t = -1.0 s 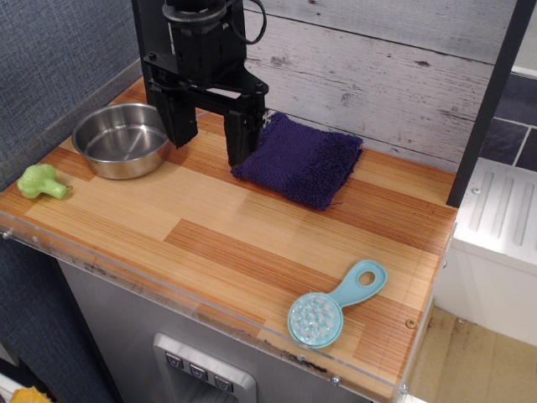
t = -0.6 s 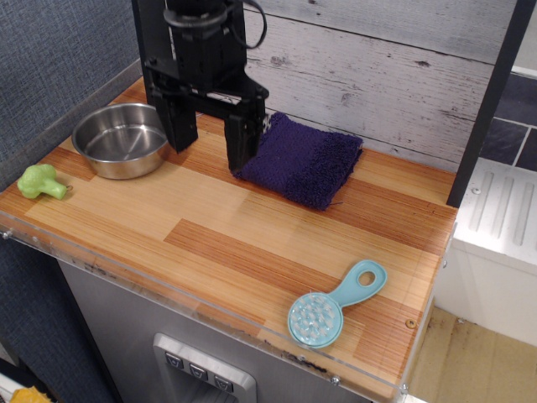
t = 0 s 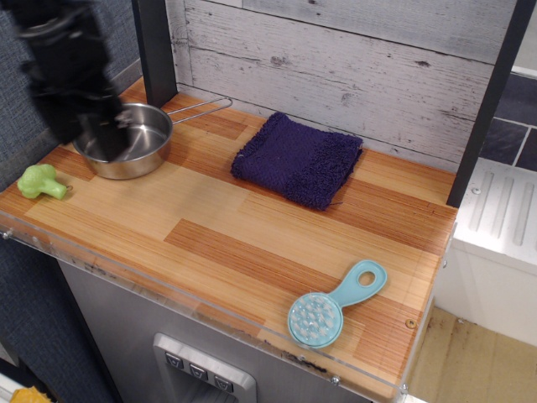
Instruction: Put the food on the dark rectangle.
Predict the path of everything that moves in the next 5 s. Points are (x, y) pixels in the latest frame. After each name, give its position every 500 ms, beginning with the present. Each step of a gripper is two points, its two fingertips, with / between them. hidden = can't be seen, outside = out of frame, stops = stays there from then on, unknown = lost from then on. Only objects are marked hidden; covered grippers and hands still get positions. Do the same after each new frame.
green toy broccoli: (41, 182) (40, 182) (39, 182) (48, 182) (71, 179) (175, 154) (278, 130) (282, 132) (281, 137) stops
black robot gripper: (65, 139)/(109, 157) (45, 154)/(86, 173) (24, 170)/(64, 188) (35, 186)/(73, 204) (59, 186)/(91, 200) (159, 162)/(193, 176) (259, 139)/(294, 152) (262, 122)/(303, 135) (260, 97)/(311, 112) (218, 83)/(273, 99) (180, 125)/(235, 144)

